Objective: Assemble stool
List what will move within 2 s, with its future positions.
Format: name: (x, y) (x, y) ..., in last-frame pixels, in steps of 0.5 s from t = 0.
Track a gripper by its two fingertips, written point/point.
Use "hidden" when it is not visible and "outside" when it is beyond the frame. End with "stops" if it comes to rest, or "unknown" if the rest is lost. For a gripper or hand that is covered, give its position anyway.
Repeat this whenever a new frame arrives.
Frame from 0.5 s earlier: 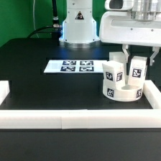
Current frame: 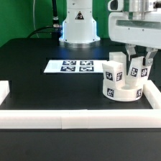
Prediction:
white round stool seat: (123, 89) (124, 88) (122, 86) (123, 85) (124, 84)
white stool leg: (114, 75) (114, 74) (111, 72) (111, 69) (111, 69)
white stool leg: (118, 65) (119, 65) (121, 64) (124, 63) (125, 62)
gripper: (136, 62)/(146, 64) (140, 61)/(146, 64) (141, 62)/(140, 64) (145, 62)/(138, 64) (151, 48)/(140, 52)

